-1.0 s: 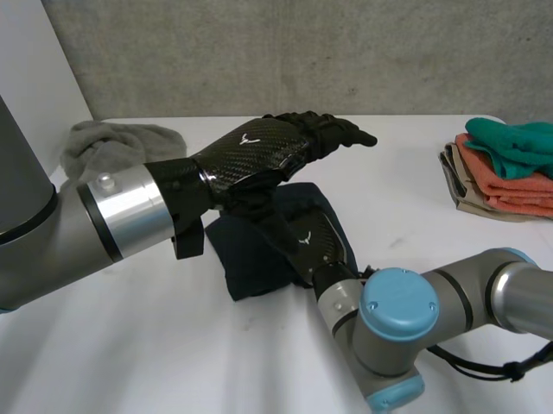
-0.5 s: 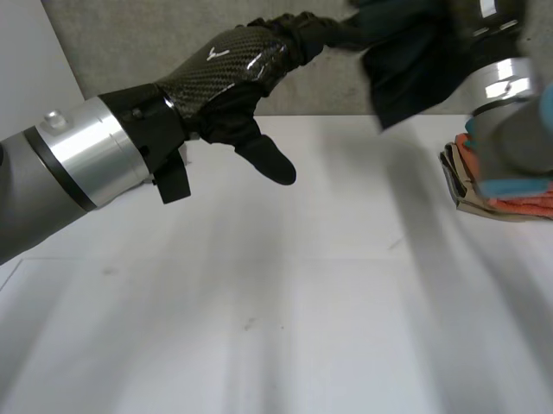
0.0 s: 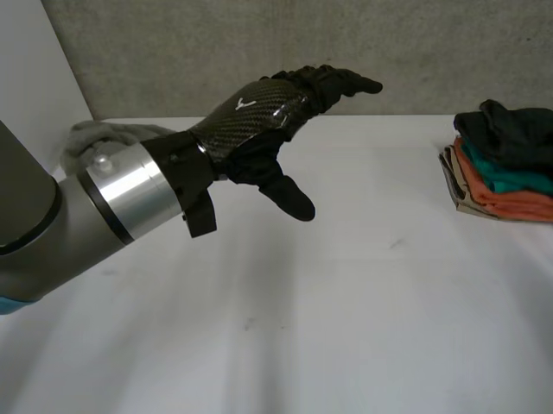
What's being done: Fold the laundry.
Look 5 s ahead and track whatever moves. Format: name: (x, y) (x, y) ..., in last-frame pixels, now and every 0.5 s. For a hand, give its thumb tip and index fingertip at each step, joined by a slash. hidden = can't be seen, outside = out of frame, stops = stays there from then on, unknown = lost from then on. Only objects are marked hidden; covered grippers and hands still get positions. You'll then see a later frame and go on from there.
gray terry towel: (119, 160) (119, 160) (119, 160) (119, 160) (120, 160) (190, 169) (270, 215) (277, 251) (263, 240) (279, 191) (305, 184)
left robot hand: (310, 216)/(381, 88) (323, 211)/(404, 67) (203, 191)/(248, 93) (108, 179)/(123, 122) (114, 190)/(124, 155) (213, 150)/(224, 122) (337, 200)/(368, 138) (198, 215)/(228, 137) (134, 212)/(155, 142) (160, 241)/(179, 181) (164, 245)/(179, 188)
right robot hand: outside outside outside (373, 272)/(340, 199) (387, 265)/(358, 190) (410, 249)/(390, 172) (439, 232)/(429, 156) (381, 296)/(347, 211) (310, 296)/(289, 246) (314, 141)/(292, 104) (356, 60)/(331, 30)

